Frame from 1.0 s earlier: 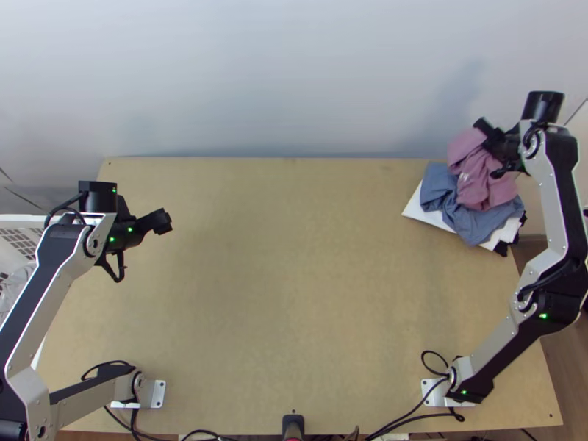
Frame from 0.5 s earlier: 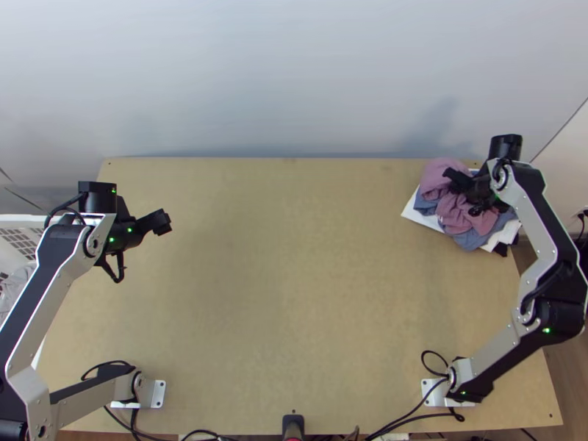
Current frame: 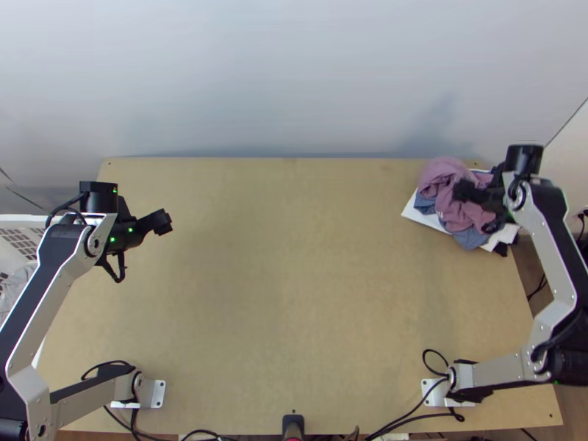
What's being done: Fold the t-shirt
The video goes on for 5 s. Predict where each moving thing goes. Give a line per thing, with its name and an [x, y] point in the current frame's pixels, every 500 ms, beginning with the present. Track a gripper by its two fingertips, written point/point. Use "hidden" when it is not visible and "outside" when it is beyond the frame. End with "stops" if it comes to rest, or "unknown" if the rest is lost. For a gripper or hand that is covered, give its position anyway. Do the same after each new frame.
pink t-shirt: [455, 194] [454, 194] [456, 191] [467, 183] [471, 187] [473, 191] stops
robot's left gripper: [141, 237]/[170, 223] [139, 234]/[169, 220] [138, 233]/[168, 219] [138, 235]/[168, 222] [139, 237]/[168, 223] [140, 238]/[170, 224] [141, 238]/[170, 224] [142, 234]/[171, 220] [125, 217]/[158, 205] [110, 246]/[145, 238] [113, 273]/[148, 268]
robot's right gripper: [459, 192]/[493, 204] [455, 206]/[491, 211] [465, 211]/[474, 211] [502, 179]/[503, 179] [511, 201]/[523, 200] [499, 182]/[538, 191] [462, 168]/[494, 181] [452, 191]/[482, 203] [464, 146]/[501, 160] [440, 220]/[483, 223] [431, 263]/[470, 265]

